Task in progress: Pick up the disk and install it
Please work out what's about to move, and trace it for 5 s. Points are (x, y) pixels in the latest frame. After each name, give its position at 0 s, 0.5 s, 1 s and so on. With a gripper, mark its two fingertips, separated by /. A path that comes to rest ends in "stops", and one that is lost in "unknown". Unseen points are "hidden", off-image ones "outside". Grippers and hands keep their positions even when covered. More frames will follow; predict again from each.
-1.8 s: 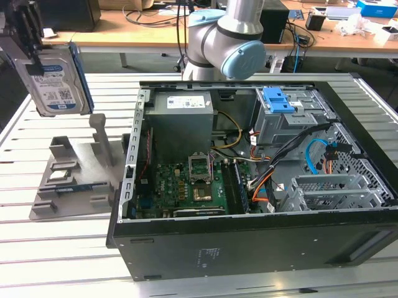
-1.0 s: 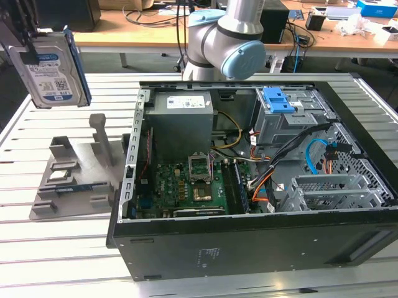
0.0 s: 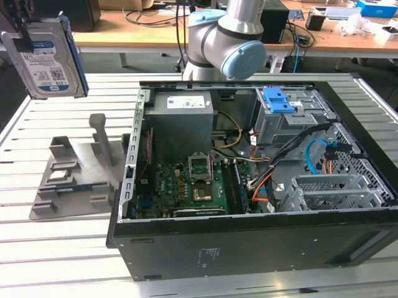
hard disk in blue caddy: (46, 59) (42, 49) (39, 40) (36, 30) (34, 22) (31, 14) (29, 8) (27, 5) (26, 2) (33, 2) (40, 2)
gripper: (32, 41)/(27, 49) (28, 32)/(23, 39) (25, 24)/(20, 31) (20, 11)/(14, 18) outside/(8, 5) outside outside outside outside outside outside

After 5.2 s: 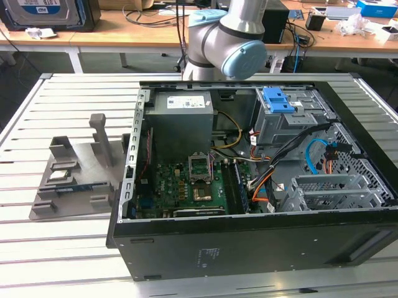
hard disk in blue caddy: (42, 2) (62, 2) (81, 2) (99, 2) (117, 2) (136, 2) (156, 2) (171, 2) (187, 2) (205, 2) (219, 2)

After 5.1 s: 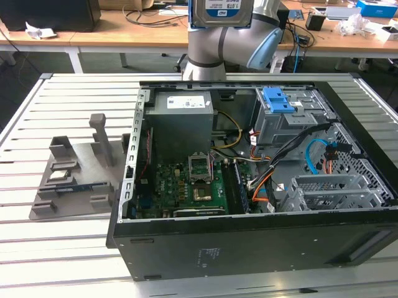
hard disk in blue caddy: (222, 2) (224, 2) (227, 3) (230, 4) (233, 4) (237, 5) (241, 5) (245, 6) (248, 6) (252, 7) (256, 8)

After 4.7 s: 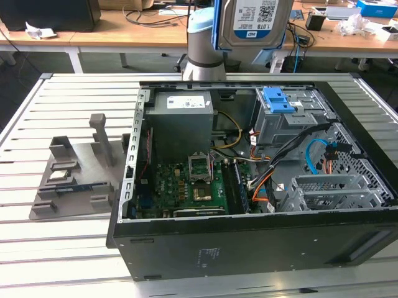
hard disk in blue caddy: (254, 7) (258, 9) (261, 10) (265, 11) (268, 12) (273, 14) (277, 16) (282, 19) (286, 23) (291, 26) (295, 30)

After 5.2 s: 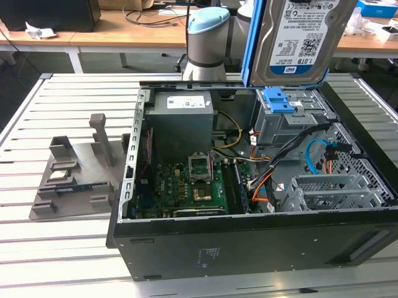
hard disk in blue caddy: (297, 31) (301, 39) (306, 47) (311, 55) (315, 64) (318, 72) (321, 80) (322, 88) (323, 95) (326, 106) (327, 110)
gripper: outside/(308, 3) (302, 4)/(314, 13) (307, 14)/(319, 25) (309, 27)/(322, 39) (310, 38)/(323, 50) (311, 47)/(325, 61) (312, 54)/(326, 68) (313, 64)/(326, 79) (312, 72)/(326, 87) (315, 82)/(328, 99) (316, 89)/(330, 106)

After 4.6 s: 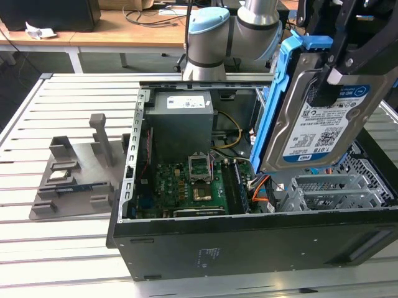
hard disk in blue caddy: (327, 109) (327, 110) (327, 109) (324, 104) (326, 100) (335, 100) (343, 100) (352, 100) (361, 100) (366, 101) (372, 102)
gripper: (315, 86)/(329, 103) (316, 89)/(330, 106) (316, 89)/(329, 106) (314, 84)/(326, 101) (313, 81)/(322, 99) (313, 81)/(323, 99) (334, 80)/(344, 97) (346, 80)/(358, 97) (355, 81)/(367, 97) (363, 81)/(376, 98) (367, 84)/(380, 100)

